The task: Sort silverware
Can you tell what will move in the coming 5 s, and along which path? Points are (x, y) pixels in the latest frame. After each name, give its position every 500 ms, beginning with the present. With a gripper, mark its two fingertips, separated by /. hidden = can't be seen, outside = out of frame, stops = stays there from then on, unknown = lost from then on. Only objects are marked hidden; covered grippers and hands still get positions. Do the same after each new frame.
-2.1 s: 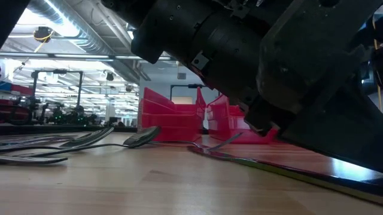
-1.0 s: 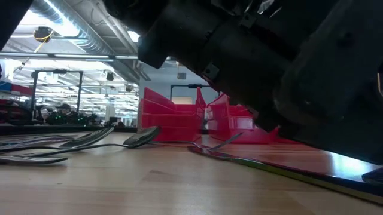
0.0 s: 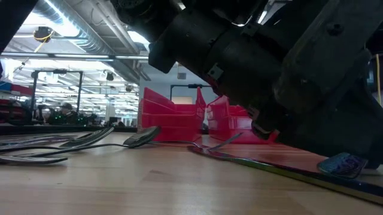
iridescent fork: (365, 162) (367, 156) (368, 149) (359, 127) (354, 112) (355, 109) (357, 109) (357, 108) (353, 92) (335, 49) (319, 16)
robot's left gripper: (371, 169)/outside (372, 169)/outside outside (377, 143)/outside (366, 140)/(379, 135) (363, 119)/(373, 114) (368, 118)/(368, 117) (366, 117)/(366, 117) (359, 118)/(359, 118) (346, 37)/(346, 37) (323, 25)/(323, 25)
robot's right gripper: outside outside outside outside outside outside outside outside outside/(382, 31) outside outside

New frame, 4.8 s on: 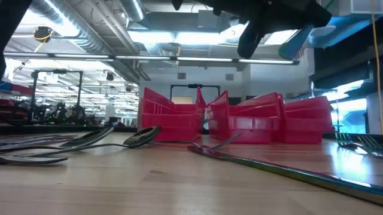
iridescent fork: (318, 16) (320, 16) (320, 16) (315, 16) (286, 8) (231, 19) (193, 46) (180, 82) (174, 80) (184, 94) (180, 101)
robot's left gripper: (324, 24)/(324, 24) (324, 22)/(324, 22) (323, 24)/(323, 24) (320, 28)/(320, 28) (291, 4)/(291, 4) (230, 22)/(230, 22) (192, 66)/(192, 66) (182, 84)/(182, 84) (178, 86)/(178, 86) (189, 100)/(189, 100) (178, 107)/(178, 107)
robot's right gripper: outside outside outside outside outside outside outside outside outside/(381, 2) outside/(378, 3) outside/(377, 2)

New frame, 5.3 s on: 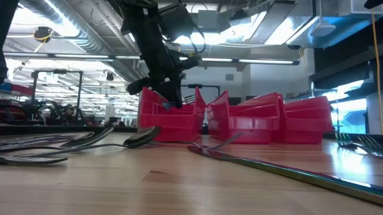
robot's left gripper: (180, 108)/(180, 108) (180, 108)/(182, 107) (186, 103)/(189, 102) (186, 103)/(189, 102) (196, 74)/(199, 72) outside (242, 53)/(242, 53) (209, 98)/(208, 99) (179, 124)/(177, 126) (182, 126)/(180, 128) (182, 127)/(180, 129)
robot's right gripper: outside/(376, 3) outside/(376, 3) outside/(376, 3) outside/(377, 3) outside/(378, 1) outside outside (298, 71)/(310, 83) (248, 93)/(263, 111) (239, 109)/(255, 128) (228, 121)/(245, 140)

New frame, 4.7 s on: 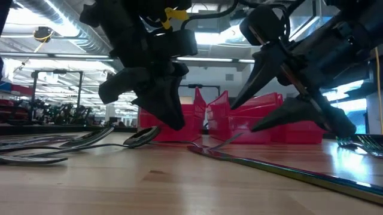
iridescent fork: (194, 143) (194, 143) (194, 143) (194, 143) (190, 143) (182, 143) (180, 143) (179, 143) (179, 143) (178, 143) (176, 143)
robot's right gripper: (231, 110)/(247, 129) (223, 127)/(239, 146) (216, 129)/(232, 146) (215, 129)/(232, 147) (221, 135)/(229, 143) (227, 138)/(230, 141) (221, 122)/(237, 143) (200, 122)/(216, 145) (209, 129)/(223, 150) (211, 138)/(223, 155) (215, 147)/(222, 155)

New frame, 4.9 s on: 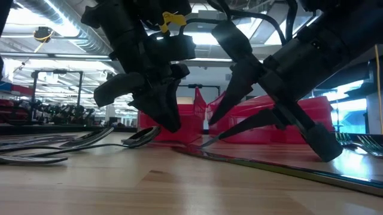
iridescent fork: (177, 143) (171, 142) (171, 142) (180, 138) (190, 133) (190, 134) (189, 136) (188, 137) (187, 137) (186, 138) (184, 138)
robot's left gripper: (178, 129)/(176, 131) (178, 129)/(176, 131) (178, 129)/(176, 131) (178, 129)/(176, 131) (186, 125)/(184, 127) (183, 81)/(181, 81) (146, 88)/(139, 83) (128, 116)/(120, 92) (129, 127)/(130, 102) (128, 133)/(131, 106) (118, 151)/(120, 126)
robot's right gripper: (215, 145)/(222, 155) (219, 151)/(220, 151) (221, 151)/(221, 151) (251, 154)/(251, 154) (268, 149)/(268, 149) (266, 145)/(266, 145) (264, 142)/(264, 142) stops

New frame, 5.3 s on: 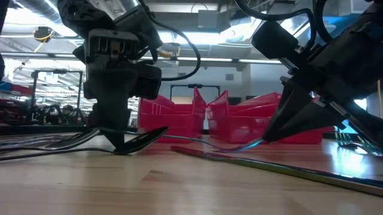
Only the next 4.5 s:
iridescent fork: (183, 139) (180, 140) (178, 141) (178, 141) (178, 141) (178, 141) (177, 142) (174, 142) (175, 142) (179, 142)
silver fork: (53, 146) (52, 146) (51, 146) (50, 146) (49, 146) (47, 146) (44, 146) (40, 147) stops
robot's left gripper: (119, 147)/(121, 133) (124, 140)/(125, 137) (123, 140)/(123, 137) (120, 145)/(120, 131) (122, 149)/(121, 133) (117, 164)/(113, 151) (105, 161)/(103, 157) (96, 160)/(95, 158) (98, 160)/(98, 160) (106, 160)/(105, 160)
robot's right gripper: (262, 140)/(262, 140) (262, 139)/(262, 139) (261, 139)/(261, 139) (261, 139)/(261, 139) (261, 137)/(261, 137) (260, 136)/(260, 136) (260, 136)/(260, 136) (260, 136)/(260, 136) (260, 136)/(260, 136) (260, 131)/(260, 131)

